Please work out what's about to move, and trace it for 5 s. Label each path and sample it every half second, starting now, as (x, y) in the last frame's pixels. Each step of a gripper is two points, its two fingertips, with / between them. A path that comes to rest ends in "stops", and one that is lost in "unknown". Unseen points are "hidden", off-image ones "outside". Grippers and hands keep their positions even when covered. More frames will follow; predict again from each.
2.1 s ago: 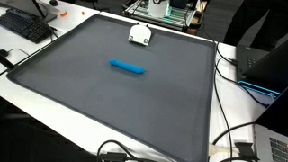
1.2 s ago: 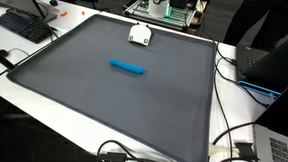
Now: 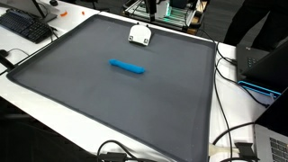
gripper: (148, 14)/(152, 22) (147, 22)/(144, 30) (146, 25)/(142, 34) (144, 25)/(140, 33) (143, 26)/(140, 34) (143, 28)/(140, 36) (140, 33)/(139, 38) (138, 35)/(138, 36) (136, 31)/(136, 31) (138, 24)/(138, 25) (142, 36)/(142, 36)

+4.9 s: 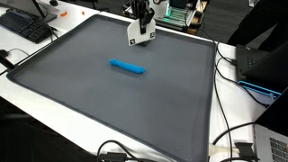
white dough scraper: (141, 32) (139, 49) (140, 56) (137, 58) (136, 60) (135, 64) (135, 65) (136, 66) (137, 67) (143, 66) (139, 63)
blue dough piece: (140, 70) (140, 70) (140, 70) (140, 70) (140, 70) (140, 70) (141, 70) (141, 70) (143, 70) (148, 70) (148, 70)
gripper: (142, 34)/(142, 34) (140, 49)/(141, 50) (141, 56)/(142, 56) (138, 56)/(139, 57) (137, 58)/(138, 59) (136, 63)/(137, 63) (137, 63)/(138, 64) (138, 64)/(138, 64) (140, 65)/(141, 65) (145, 64)/(146, 64) (141, 62)/(142, 62)

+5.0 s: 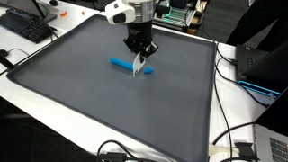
white dough scraper: (139, 63) (131, 62) (128, 62) (129, 64) (129, 64) (130, 65) (133, 64) (134, 63) (129, 60) (125, 59) (123, 61)
gripper: (141, 62)/(142, 62) (132, 59)/(132, 60) (130, 60)/(131, 61) (131, 61)/(131, 62) (131, 62)/(132, 63) (132, 63)/(133, 63) (136, 61)/(136, 62) (136, 60)/(137, 61) (130, 57)/(131, 58) (125, 57)/(126, 57) (125, 58)/(126, 59)

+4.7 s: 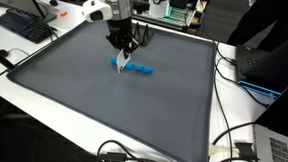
white dough scraper: (124, 60) (123, 62) (124, 62) (124, 62) (125, 62) (127, 61) (130, 59) (132, 57) (132, 56) (131, 53) (128, 49)
blue dough piece: (130, 66) (130, 66) (130, 66) (131, 66) (131, 66) (133, 65) (135, 63) stops
gripper: (125, 57)/(126, 58) (125, 59)/(126, 59) (126, 59)/(126, 59) (126, 60)/(127, 60) (127, 60)/(128, 60) (129, 59)/(130, 59) (131, 56)/(132, 56) (133, 56)/(134, 56) (133, 53)/(134, 54) (133, 51)/(134, 51) (129, 47)/(129, 47)

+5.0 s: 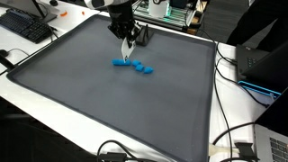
white dough scraper: (128, 49) (121, 52) (119, 56) (119, 59) (120, 60) (121, 57) (123, 55) (121, 49) (122, 43) (128, 36) (135, 30)
blue dough piece: (117, 62) (117, 62) (117, 62) (117, 62) (117, 62) (117, 62) (116, 61) (115, 58) stops
gripper: (129, 47)/(129, 47) (121, 48)/(122, 49) (120, 54)/(121, 54) (121, 57)/(121, 57) (121, 57)/(122, 57) (123, 55)/(124, 55) (125, 52)/(125, 52) (122, 49)/(122, 49) (120, 41)/(121, 42) (129, 30)/(129, 30) (137, 28)/(137, 28)

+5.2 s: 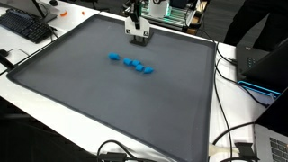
white dough scraper: (137, 27) (138, 29) (139, 31) (139, 33) (138, 34) stops
gripper: (138, 28)/(138, 29) (141, 30)/(141, 31) (140, 32)/(140, 33) (140, 35)/(140, 35) (139, 36)/(139, 36) (139, 36)/(139, 36) (139, 35)/(139, 36) (138, 37)/(138, 37) (139, 36)/(137, 38) (139, 27)/(135, 33) (138, 8)/(139, 17)

